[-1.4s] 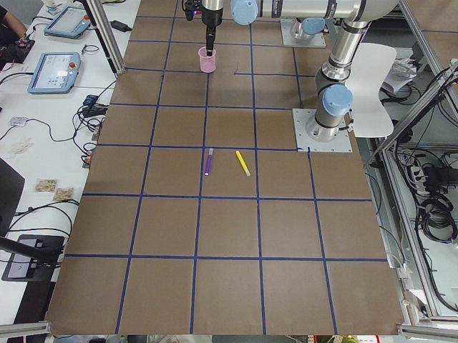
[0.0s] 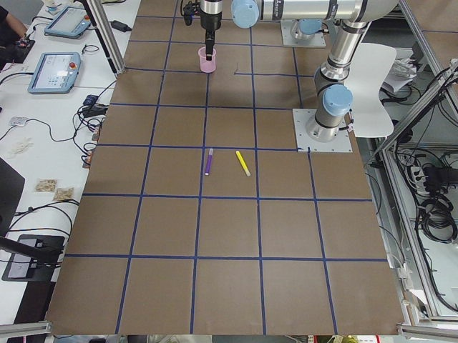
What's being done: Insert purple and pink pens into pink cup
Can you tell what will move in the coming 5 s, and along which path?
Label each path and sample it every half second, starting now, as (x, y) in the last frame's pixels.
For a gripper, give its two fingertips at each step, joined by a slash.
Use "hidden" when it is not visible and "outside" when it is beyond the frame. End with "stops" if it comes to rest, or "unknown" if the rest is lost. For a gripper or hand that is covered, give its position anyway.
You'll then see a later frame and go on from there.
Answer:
pink pen: (205, 11) (205, 11) (205, 11) (205, 11) (205, 11) (205, 11) (197, 16) (189, 21) (181, 26) (191, 33) (199, 38)
robot's left gripper: (209, 61)/(210, 47) (208, 69)/(212, 55) (204, 97)/(214, 82) (200, 119)/(217, 107) (188, 135)/(209, 134) (185, 153)/(205, 156) (188, 165)/(207, 168) (189, 167)/(207, 170) (196, 169)/(214, 171) (200, 171)/(216, 171) (204, 172)/(209, 173)
robot's right gripper: outside outside (202, 4)/outside (202, 13)/(199, 5) (203, 16)/(200, 10) (202, 16)/(201, 13) (199, 11)/(198, 10) (184, 6)/(183, 5) (176, 27)/(175, 25) (184, 38)/(183, 35) (197, 37)/(196, 34)

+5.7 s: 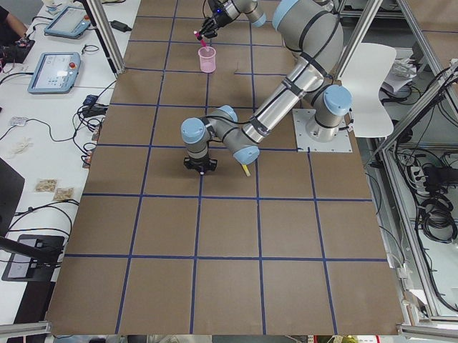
purple pen: (203, 163) (201, 141) (203, 117) (205, 92) (208, 73) (210, 58) (212, 47) (213, 46) (212, 50) (210, 54) (208, 58)
pink pen: (201, 41) (203, 48) hidden hidden hidden hidden (205, 57) stops
robot's left gripper: (202, 171)/(205, 171) (199, 151)/(202, 151) (202, 120)/(205, 119) (205, 98)/(208, 97) (209, 83)/(212, 81) (211, 66)/(214, 65) (213, 52)/(215, 52) (213, 51)/(216, 51) (213, 53)/(215, 53) (209, 53)/(212, 54) (208, 54)/(212, 55)
robot's right gripper: (199, 41)/(198, 39) (200, 48)/(199, 45) (202, 51)/(201, 48) (200, 46)/(196, 35) (194, 25)/(192, 14) (195, 4)/outside outside outside stops

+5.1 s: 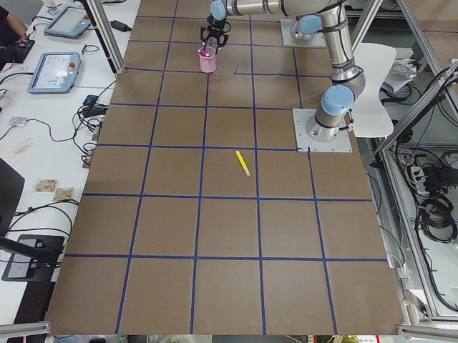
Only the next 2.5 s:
robot's left gripper: (206, 53)/(214, 55) (200, 43)/(217, 49) (194, 40)/(211, 41) (199, 52)/(211, 44) (210, 65)/(213, 53) (216, 66)/(216, 53)

